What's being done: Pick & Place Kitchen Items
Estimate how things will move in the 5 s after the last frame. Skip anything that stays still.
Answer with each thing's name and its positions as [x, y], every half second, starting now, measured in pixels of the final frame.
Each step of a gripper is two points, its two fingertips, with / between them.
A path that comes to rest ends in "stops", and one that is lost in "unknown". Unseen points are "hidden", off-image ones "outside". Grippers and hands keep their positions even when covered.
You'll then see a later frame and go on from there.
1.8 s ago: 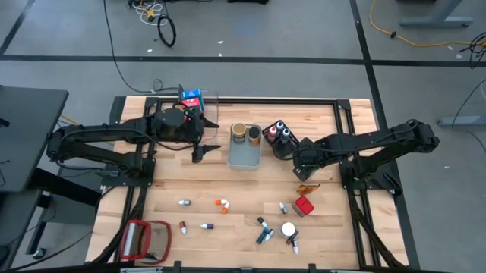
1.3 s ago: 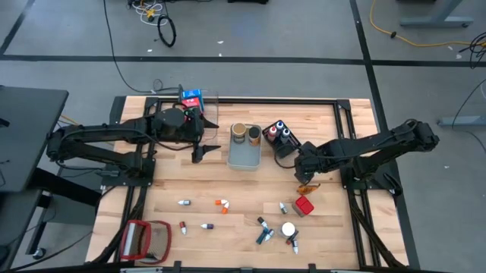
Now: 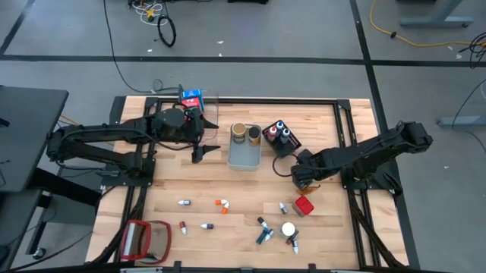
green-lidded spice jar: hidden hidden [276, 173] [257, 158] [253, 151] [255, 147] [257, 144] [257, 141] [257, 140] stops
robot's right gripper: [304, 175]/[312, 169] [299, 176]/[306, 169] [277, 175]/[282, 167] [262, 162]/[265, 152] [257, 153]/[260, 143] [259, 148]/[262, 139] [260, 147]/[261, 137] [260, 143]/[262, 132] [260, 144]/[261, 133] [262, 137]/[265, 127] [261, 144]/[263, 135]

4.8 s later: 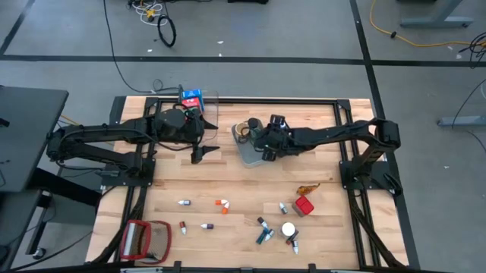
robot's right gripper: [263, 138]/[265, 129] [261, 165]/[261, 155] [271, 192]/[271, 183] [281, 217]/[282, 208] [297, 220]/[303, 213] [304, 207]/[310, 199] [301, 208]/[307, 200] [300, 209]/[306, 200] [299, 211]/[307, 201] [296, 210]/[304, 201] [295, 211]/[303, 202]

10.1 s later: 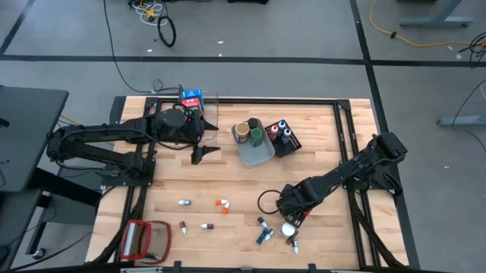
red-lidded spice tin: [300, 209] hidden hidden hidden hidden [260, 150] [260, 150] hidden hidden [260, 146] [260, 146]
robot's right gripper: [298, 214]/[305, 204] [290, 204]/[297, 195] [266, 159]/[271, 149] [262, 151]/[262, 140] [263, 153]/[260, 143] [263, 152]/[261, 141] [263, 155]/[260, 143] [265, 150]/[263, 137] [269, 150]/[269, 138] [283, 179]/[286, 168] [293, 185]/[298, 174]

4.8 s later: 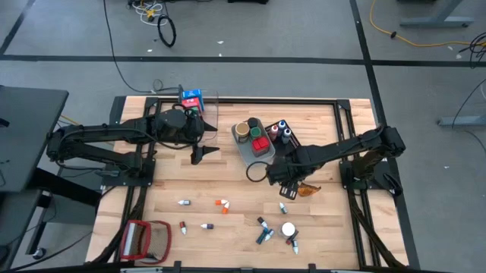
robot's left gripper: [217, 130]/[219, 148] [217, 130]/[219, 148] [217, 130]/[219, 148] [217, 131]/[219, 148] [217, 130]/[219, 148] [222, 148]/[218, 167] [224, 157]/[220, 176] stops
robot's right gripper: [289, 182]/[294, 171] [293, 198]/[297, 186] [267, 208]/[268, 195] [261, 197]/[262, 184] [257, 199]/[258, 185] [252, 203]/[252, 189] [243, 188]/[246, 175] [243, 190]/[245, 178] [267, 197]/[269, 188] [276, 198]/[280, 189] [273, 221]/[271, 211]

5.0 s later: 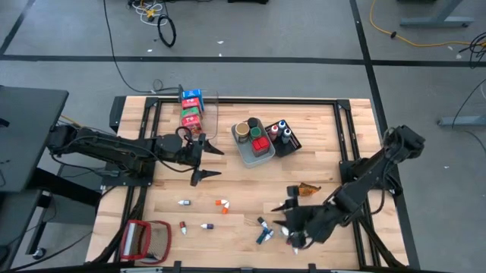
white-lidded jar: [287, 230] [287, 230] [287, 230] [287, 230] [287, 230] [285, 232] [287, 229] [287, 229] [286, 227] [279, 212] [260, 172]
robot's right gripper: [273, 221]/[271, 211] [279, 213]/[278, 204] [280, 216]/[278, 207] [281, 226]/[277, 212] [283, 235]/[279, 219] [280, 239]/[277, 223] [280, 235]/[278, 218] [282, 236]/[279, 217] [282, 235]/[279, 219] [274, 223]/[274, 211] [252, 173]/[257, 162]

